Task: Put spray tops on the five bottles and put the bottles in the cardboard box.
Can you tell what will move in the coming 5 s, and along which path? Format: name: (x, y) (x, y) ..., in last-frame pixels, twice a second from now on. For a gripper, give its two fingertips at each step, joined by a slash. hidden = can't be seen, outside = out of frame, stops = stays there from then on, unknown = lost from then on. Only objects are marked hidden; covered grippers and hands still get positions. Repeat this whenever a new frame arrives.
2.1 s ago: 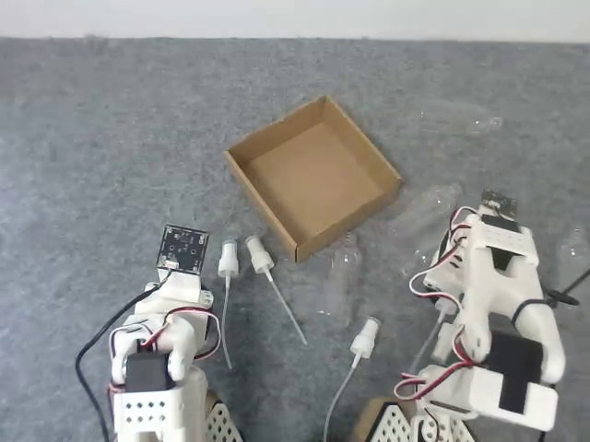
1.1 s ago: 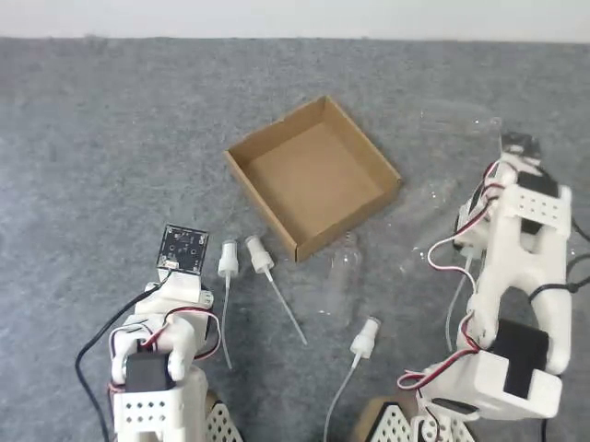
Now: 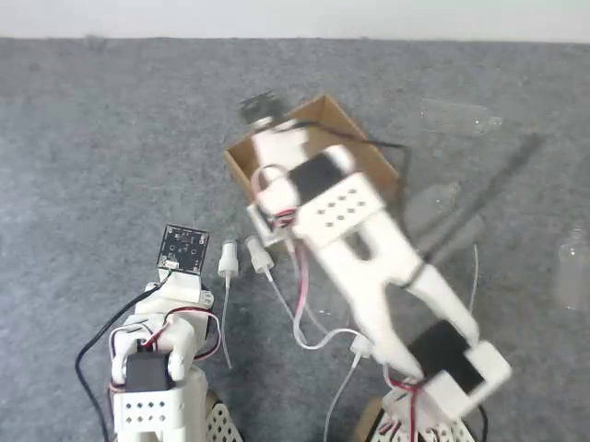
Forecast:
white spray top: (471, 304) (471, 304) (471, 304) (471, 304) hidden hidden (473, 279) (464, 230) hidden hidden hidden
right gripper: (279, 245)/(298, 236) (322, 232)/(343, 225) (365, 219)/(388, 214) (418, 245)/(444, 245) (454, 307)/(482, 313) (450, 322)/(477, 328) (459, 303)/(479, 307) (432, 262)/(453, 259) (338, 271)/(356, 260) (314, 261)/(331, 249) (289, 251)/(306, 238)

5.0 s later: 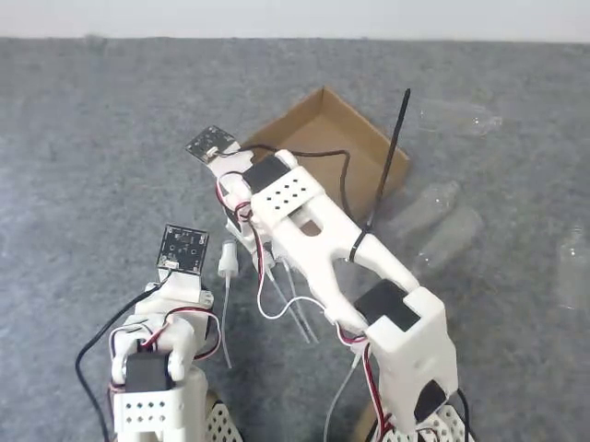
right gripper: (289, 251)/(306, 238) (319, 269)/(338, 257) (348, 286)/(371, 277) (361, 314)/(386, 306) (351, 333)/(376, 323) (351, 331)/(376, 320) (357, 342)/(375, 323) (360, 348)/(373, 325) (360, 348)/(373, 326) (357, 350)/(368, 330) (352, 342)/(365, 326)

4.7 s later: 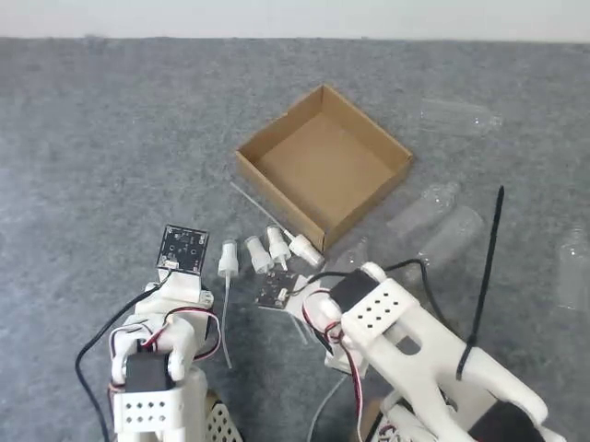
white spray top: (344, 378) (343, 363) (364, 333) (368, 327) (368, 327) (369, 328) (373, 326) (376, 310) (341, 280) (296, 269) (286, 268)
right gripper: (354, 352)/(365, 333) (350, 335)/(365, 320) (366, 303)/(383, 291) (367, 291)/(392, 284) (367, 288)/(394, 288) (367, 294)/(390, 292) (368, 293)/(388, 290) (361, 276)/(381, 272) (318, 248)/(336, 239) (292, 225)/(310, 215) (335, 185)/(356, 177)

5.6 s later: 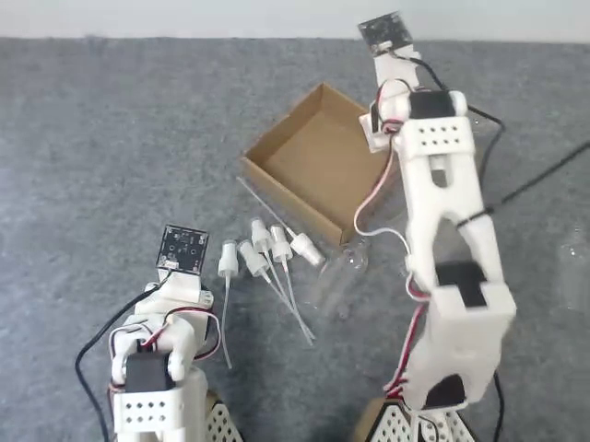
cardboard box: (330, 164) (330, 164) (385, 134) (381, 154) (381, 159) stops
clear plastic bottle: (423, 211) (423, 211) (424, 219) (429, 237) stops
clear plastic bottle: (448, 240) (448, 240) (445, 244) (455, 263) (459, 270) stops
clear plastic bottle: (459, 118) (461, 118) hidden hidden hidden hidden (499, 117) (501, 109) (503, 104) stops
right gripper: (386, 136)/(410, 131) (393, 152)/(416, 147) (441, 166)/(463, 167) (433, 191)/(456, 193) (435, 188)/(459, 190) (466, 138)/(496, 138) (482, 124)/(516, 124) (480, 125)/(513, 125) (497, 122)/(529, 124) (504, 111)/(537, 112) (490, 91)/(523, 94)

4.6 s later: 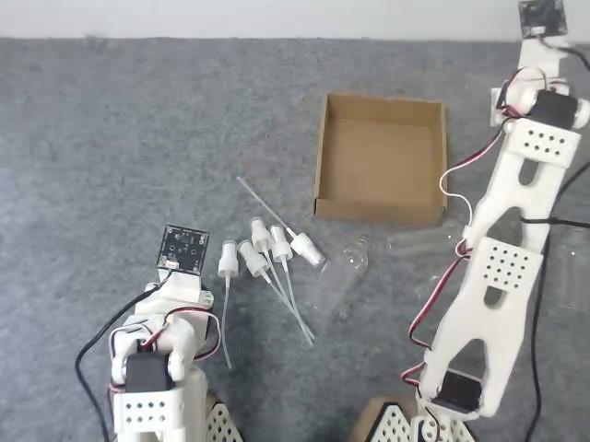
clear plastic bottle: (504, 101) (505, 100) (506, 99) (508, 98) (509, 98) (510, 98) (511, 98) (513, 97) (515, 93) (515, 86) (515, 75)
right gripper: (502, 106)/(537, 107) (487, 87)/(519, 91) (484, 73)/(516, 78) (498, 66)/(533, 72) (512, 59)/(550, 65) (506, 63)/(543, 69) (495, 70)/(530, 76) (486, 93)/(520, 96) (480, 113)/(513, 115) (476, 124)/(506, 125) (510, 123)/(537, 125)

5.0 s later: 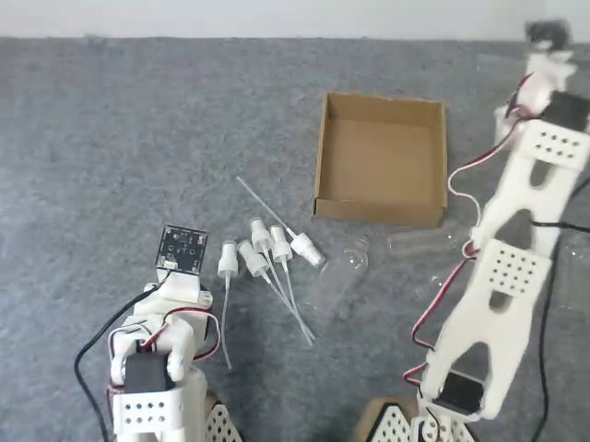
right gripper: (510, 123)/(537, 125) (516, 174)/(540, 177) (489, 256)/(509, 257) (479, 274)/(495, 274) (475, 276)/(488, 276) (470, 289)/(482, 288) stops

